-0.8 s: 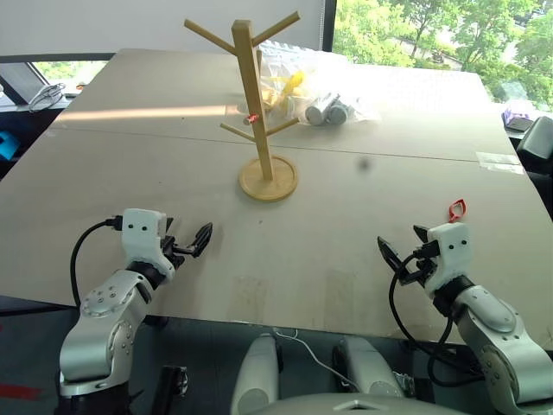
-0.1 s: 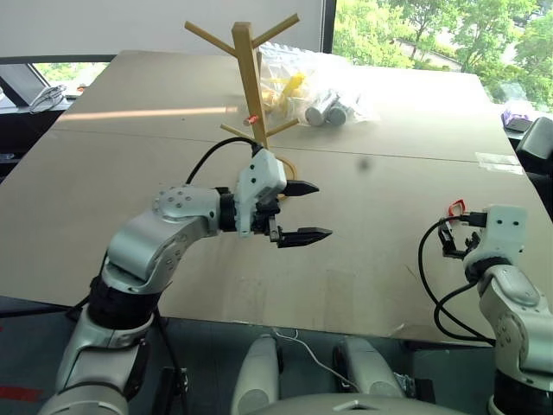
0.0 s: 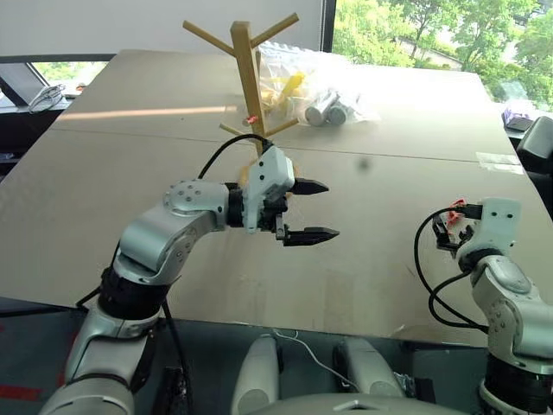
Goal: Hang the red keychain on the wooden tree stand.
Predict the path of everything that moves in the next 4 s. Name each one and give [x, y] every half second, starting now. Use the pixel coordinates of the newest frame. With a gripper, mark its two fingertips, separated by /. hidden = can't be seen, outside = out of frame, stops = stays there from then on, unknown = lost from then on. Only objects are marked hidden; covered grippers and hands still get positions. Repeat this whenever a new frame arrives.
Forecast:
red keychain with key: [455, 213] [455, 213] [455, 211] [402, 196] [321, 175] [270, 150] [251, 134] [264, 141] [254, 137]
left gripper: [329, 189]/[340, 233] [327, 188]/[337, 231] [326, 185]/[337, 228] [300, 180]/[318, 217] [230, 164]/[260, 185] [192, 155]/[228, 173] [182, 151]/[219, 169] [181, 150]/[217, 169] [173, 150]/[209, 171]
right gripper: [435, 215]/[475, 214] [437, 218]/[475, 219] [446, 220]/[463, 219] [407, 208]/[411, 204] [333, 185]/[335, 181] [285, 160]/[289, 153] [266, 138]/[270, 132] [272, 141]/[276, 136] [289, 176]/[310, 134]

